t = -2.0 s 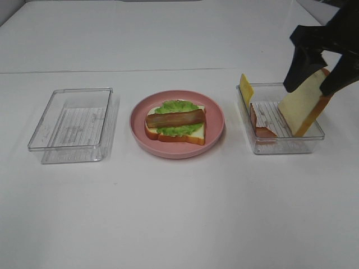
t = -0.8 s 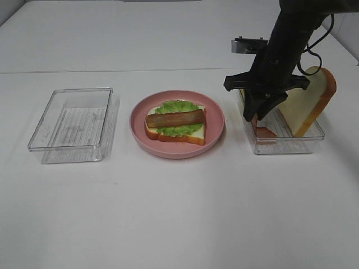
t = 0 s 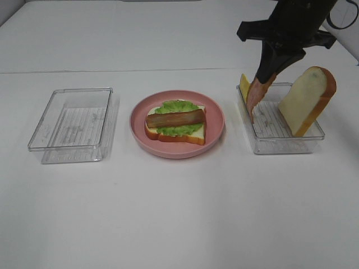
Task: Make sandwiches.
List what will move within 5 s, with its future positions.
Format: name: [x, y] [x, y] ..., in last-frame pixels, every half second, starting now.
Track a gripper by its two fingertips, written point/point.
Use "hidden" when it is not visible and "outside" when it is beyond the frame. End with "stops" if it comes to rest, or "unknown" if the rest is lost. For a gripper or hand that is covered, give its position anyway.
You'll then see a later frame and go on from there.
bacon strip: [257, 94] [202, 55] [167, 60] [153, 87] [157, 95] [170, 105] [175, 110] [178, 111] stops
black robot gripper: [260, 82]/[264, 82] [207, 38]/[210, 40] [170, 38]/[172, 42] [153, 66]/[155, 70] [163, 84]/[165, 88] [180, 94]/[187, 98] [197, 87]/[212, 91] [216, 74]/[239, 77] [235, 61]/[266, 63] [234, 75]/[261, 78] [234, 90]/[257, 93]

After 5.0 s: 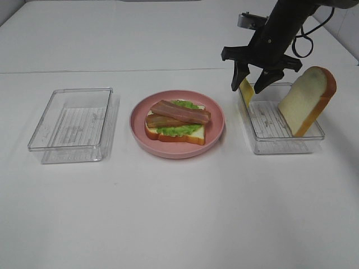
yellow cheese slice: [246, 90] [248, 90] [239, 78] [198, 71] [164, 91] [165, 109] [173, 115] stops
black robot gripper: [234, 90]/[257, 93] [245, 92]/[252, 90] [238, 76]/[243, 74] [198, 67]/[202, 65] [164, 88]/[168, 87] [171, 106]/[176, 104] [178, 104]/[201, 103] [215, 80]/[253, 80] [281, 45]/[323, 45] [310, 67]/[352, 68] [308, 84]/[342, 83]

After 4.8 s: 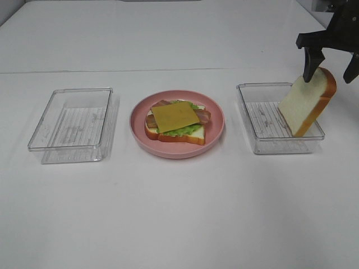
white bread slice: [307, 101] [307, 102] [304, 94] [257, 71] [206, 75] [179, 98] [171, 108] [173, 111] stops
black robot gripper: [307, 82]/[347, 82] [309, 87]/[335, 84] [311, 79]/[326, 75] [267, 55]/[284, 53] [220, 59]/[236, 61] [192, 86]/[206, 92] [180, 96]/[202, 111] [199, 91]/[231, 107] [243, 79]/[285, 83] outside outside

